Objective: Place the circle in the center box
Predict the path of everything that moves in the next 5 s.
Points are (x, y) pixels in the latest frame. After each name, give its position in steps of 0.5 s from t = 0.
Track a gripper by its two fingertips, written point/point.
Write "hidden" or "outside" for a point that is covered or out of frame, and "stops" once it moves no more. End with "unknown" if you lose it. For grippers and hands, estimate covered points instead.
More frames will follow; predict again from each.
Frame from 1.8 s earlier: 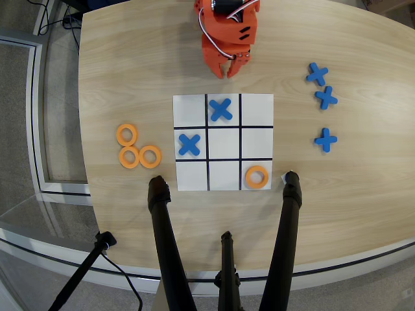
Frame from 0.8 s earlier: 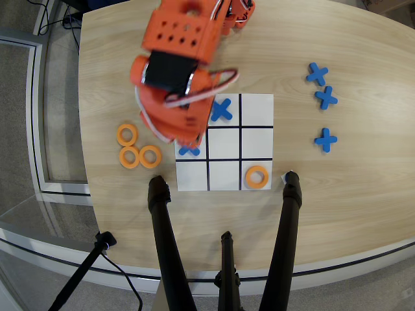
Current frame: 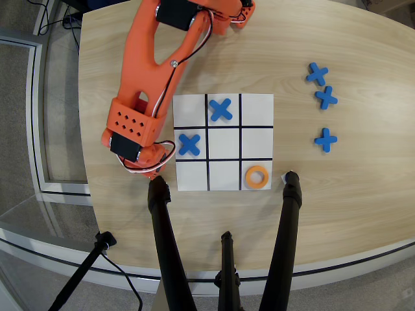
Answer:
gripper: (148, 158)/(156, 164) (153, 160)/(161, 165) (156, 161)/(164, 166) (156, 159)/(163, 164) (159, 149)/(167, 154) (162, 144)/(169, 149) (162, 141)/(165, 143) (162, 139)/(164, 140) (161, 138)/(163, 139) (163, 173)/(165, 174) (220, 142)/(222, 143)

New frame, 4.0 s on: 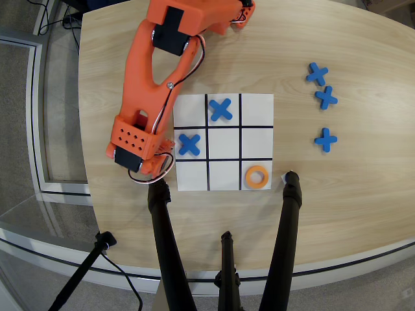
orange ring: hidden hidden hidden (217, 138) hidden hidden hidden (225, 142) stops
gripper: (161, 138)/(163, 139) (163, 173)/(165, 174) (220, 142)/(222, 143) (228, 139)/(230, 140) (233, 143)/(235, 144) (230, 145)/(235, 147) (224, 157)/(235, 160) (213, 102)/(225, 104) (218, 86)/(228, 87) (188, 66)/(188, 66) (161, 18)/(161, 18)

